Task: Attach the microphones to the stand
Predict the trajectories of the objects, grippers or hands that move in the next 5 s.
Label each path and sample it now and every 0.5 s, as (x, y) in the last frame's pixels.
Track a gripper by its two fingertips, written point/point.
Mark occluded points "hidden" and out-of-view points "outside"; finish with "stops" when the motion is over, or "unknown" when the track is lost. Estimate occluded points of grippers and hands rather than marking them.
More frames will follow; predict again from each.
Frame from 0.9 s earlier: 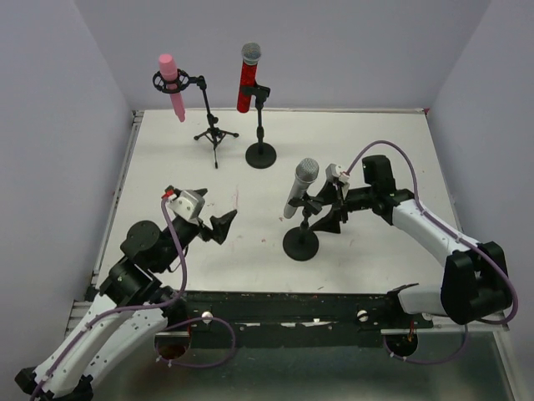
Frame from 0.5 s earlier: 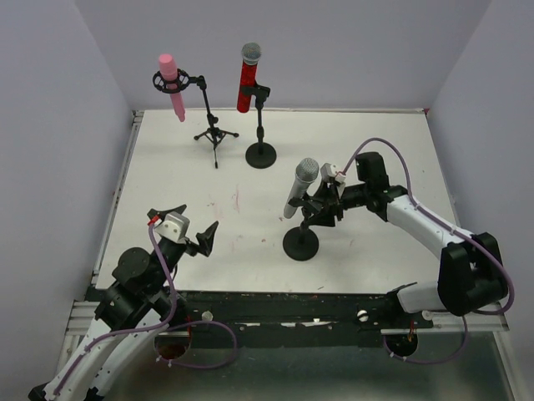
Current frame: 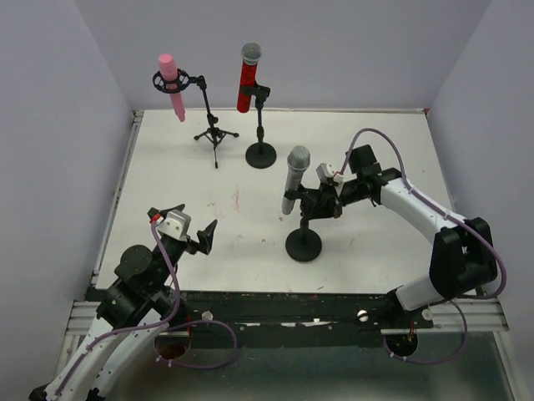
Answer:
silver microphone: (295, 178) (279, 118) (293, 95) (300, 90) stops
black round-base microphone stand: (304, 231) (295, 172) (298, 153) (299, 147) stops
robot's left gripper: (185, 205)/(215, 219) (180, 204)/(211, 217) (178, 201)/(209, 213) (178, 201)/(209, 213) (177, 202)/(208, 213) (187, 192)/(217, 203) (180, 190)/(210, 196) (179, 194)/(209, 202) stops
robot's right gripper: (301, 216)/(301, 215) (290, 157)/(290, 156) (299, 130)/(299, 130) (297, 138)/(302, 131) (307, 150)/(321, 133) (329, 164)/(345, 146) (355, 172)/(378, 164) (357, 174)/(380, 171) stops

